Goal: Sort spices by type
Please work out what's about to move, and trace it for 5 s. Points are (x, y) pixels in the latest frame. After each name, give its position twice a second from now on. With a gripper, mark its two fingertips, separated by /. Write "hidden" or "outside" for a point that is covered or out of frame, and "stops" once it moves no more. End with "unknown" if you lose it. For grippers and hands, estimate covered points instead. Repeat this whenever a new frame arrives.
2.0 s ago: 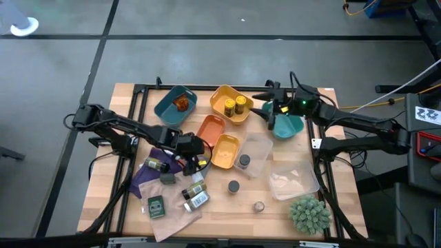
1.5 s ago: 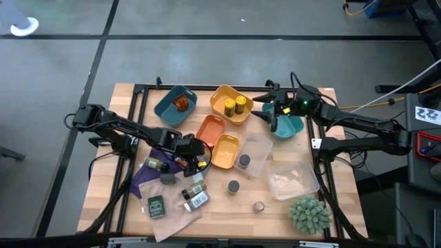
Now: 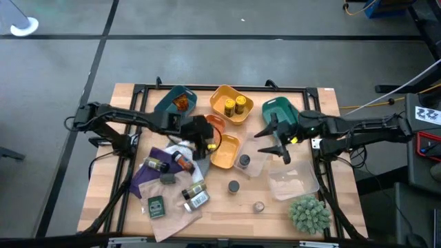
small pink spice jar with silver lid: (199, 156) (203, 136) hidden hidden hidden hidden hidden hidden (210, 126) stops
small pink spice jar with silver lid: (258, 207) (258, 207) (258, 207) (258, 207) (258, 207) (258, 207) (258, 207) (258, 207) hidden hidden (219, 149)
robot's left gripper: (213, 138)/(213, 145) (210, 121)/(211, 127) (213, 123)/(214, 130) (212, 122)/(215, 131) (212, 122)/(215, 131) (212, 122)/(215, 132) (212, 121)/(215, 131) (215, 116)/(218, 126) (211, 112)/(213, 123) (198, 122)/(199, 134) (192, 139)/(192, 152)
robot's right gripper: (258, 151)/(254, 138) (263, 177)/(258, 164) (266, 195)/(262, 182) (264, 202)/(262, 189) (265, 211)/(260, 199) (262, 212)/(258, 200) (260, 212)/(256, 202) (258, 212)/(255, 203) (255, 208)/(251, 199) (241, 193)/(235, 185) (220, 147)/(217, 139)

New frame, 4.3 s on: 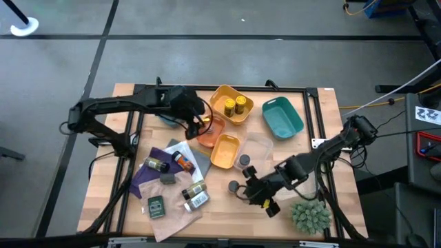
small pink spice jar with silver lid: hidden (225, 158) (210, 134) stops
robot's left gripper: (203, 115)/(205, 127) (193, 134)/(193, 146) (189, 146)/(189, 157) (187, 148)/(188, 159) (187, 148)/(188, 160) (186, 148)/(187, 159) (176, 144)/(180, 154) (173, 146)/(174, 157) (167, 160)/(170, 171) (164, 168)/(166, 180) (166, 171)/(167, 183)
robot's right gripper: (248, 203)/(244, 194) (228, 164)/(224, 156) (212, 138)/(209, 130) (211, 140)/(208, 133) (211, 140)/(209, 132) (212, 140)/(209, 130) (212, 138)/(210, 127) (225, 150)/(219, 140) (231, 158)/(225, 147) stops

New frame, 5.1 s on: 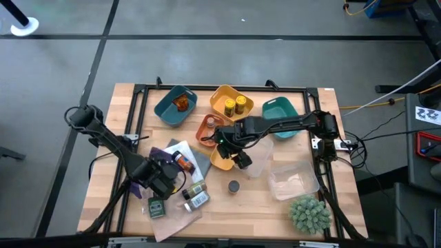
robot's left gripper: (166, 171)/(168, 183) (171, 176)/(171, 182) (177, 170)/(178, 176) (204, 145)/(205, 151) (224, 136)/(224, 142) (227, 141)/(227, 146) (229, 141)/(229, 146) (230, 139)/(229, 147) (202, 145)/(202, 153) (175, 176)/(178, 185) (184, 184)/(186, 193)
robot's right gripper: (232, 160)/(226, 149) (244, 151)/(239, 139) (254, 149)/(250, 136) (251, 154)/(249, 141) (248, 149)/(247, 137) (248, 149)/(247, 137) (247, 149)/(247, 137) (248, 149)/(247, 137) (248, 149)/(247, 137) (248, 151)/(247, 139) (245, 154)/(243, 141)

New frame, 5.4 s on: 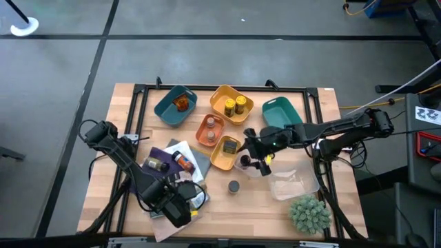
robot's left gripper: (188, 193)/(190, 203) (189, 194)/(192, 203) (188, 191)/(191, 199) (187, 188)/(190, 196) (184, 186)/(187, 194) (186, 185)/(188, 193) (188, 182)/(190, 190) (190, 183)/(191, 190) (190, 181)/(193, 192) (191, 181)/(193, 189) (200, 173)/(203, 181)
robot's right gripper: (241, 166)/(236, 154) (243, 181)/(237, 168) (243, 182)/(237, 169) (243, 182)/(237, 169) (243, 182)/(237, 169) (243, 182)/(237, 169) (243, 182)/(237, 169) (243, 182)/(237, 169) (244, 182)/(237, 169) (243, 182)/(237, 169) (238, 178)/(233, 164)

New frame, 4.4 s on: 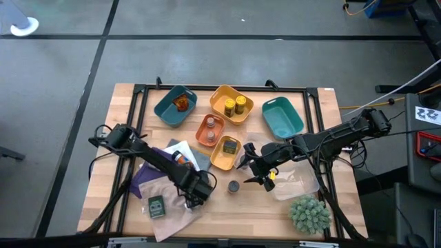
green herb bottle with black cap: hidden hidden (221, 162) (227, 160) (231, 159) (232, 158) (234, 158) (236, 157) (236, 156) (247, 147) (258, 139)
robot's left gripper: (191, 181)/(193, 190) (198, 175)/(201, 184) (212, 169)/(215, 177) (220, 170)/(223, 176) (222, 166)/(225, 172) (224, 162)/(227, 167) (227, 160)/(230, 166) (231, 157)/(234, 163) (234, 155)/(236, 161) (235, 156)/(235, 163) (225, 144)/(226, 152)
robot's right gripper: (244, 182)/(237, 169) (241, 180)/(235, 166) (233, 168)/(231, 153) (234, 164)/(233, 150) (236, 169)/(234, 155) (237, 171)/(236, 158) (238, 174)/(237, 161) (235, 167)/(235, 154) (235, 165)/(235, 152) (237, 161)/(237, 154) (251, 149)/(253, 141)

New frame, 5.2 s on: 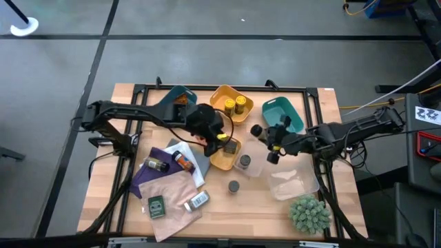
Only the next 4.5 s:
green herb bottle with black cap: (262, 135) (265, 133) (268, 133) (260, 135) (255, 136) (254, 137) (255, 140) (258, 144) stops
robot's left gripper: (225, 136)/(226, 144) (225, 135)/(226, 144) (228, 134)/(228, 143) (228, 134)/(229, 143) (228, 134)/(229, 143) (228, 134)/(229, 143) (228, 134)/(229, 143) (228, 134)/(229, 143) (226, 135)/(227, 144) (208, 131)/(210, 141)
robot's right gripper: (258, 139)/(261, 132) (258, 135)/(262, 129) (262, 134)/(266, 128) (255, 134)/(258, 129) (248, 138)/(252, 132) (248, 138)/(251, 133) (247, 140)/(252, 131) (247, 140)/(253, 131) (248, 137)/(254, 127) (246, 145)/(248, 132)

